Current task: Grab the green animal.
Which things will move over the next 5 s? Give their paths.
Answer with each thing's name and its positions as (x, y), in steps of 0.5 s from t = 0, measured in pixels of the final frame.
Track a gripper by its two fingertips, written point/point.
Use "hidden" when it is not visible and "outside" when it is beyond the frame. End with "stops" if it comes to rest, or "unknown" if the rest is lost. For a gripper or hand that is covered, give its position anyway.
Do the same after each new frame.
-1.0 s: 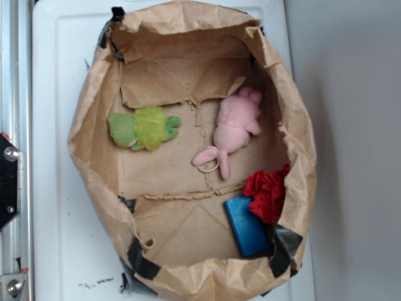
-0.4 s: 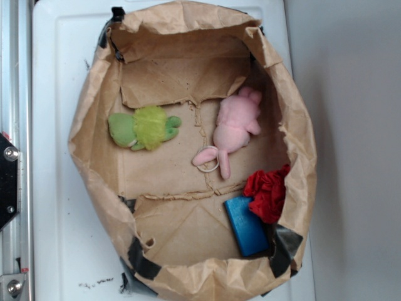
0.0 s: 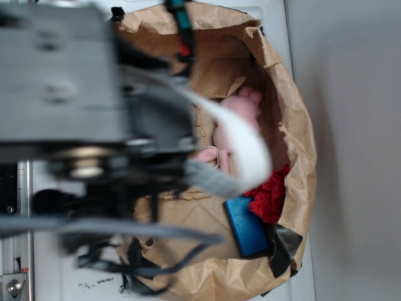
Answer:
green plush animal: hidden (143, 129) (143, 129) (143, 129) (143, 129) (143, 132) (143, 137) (143, 143) (143, 144) (145, 141) (148, 142)
robot gripper: (97, 216)/(110, 125) (143, 165)/(168, 81) (161, 143)/(184, 67) (147, 151)/(166, 77) (134, 160)/(149, 87) (127, 166)/(137, 96) (124, 172)/(130, 103) (122, 178)/(122, 111) (121, 172)/(121, 124) (125, 162)/(124, 131) (127, 162)/(127, 134)

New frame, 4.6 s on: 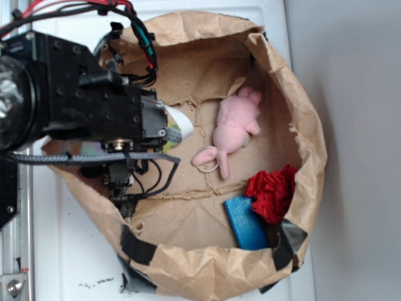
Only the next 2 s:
green plush animal: (146, 140) (149, 142) (151, 144) (176, 119) (202, 90)
robot gripper: (125, 160)/(125, 132) (127, 162)/(127, 135) (129, 164)/(129, 137) (153, 141)/(152, 113) (176, 116)/(172, 86)

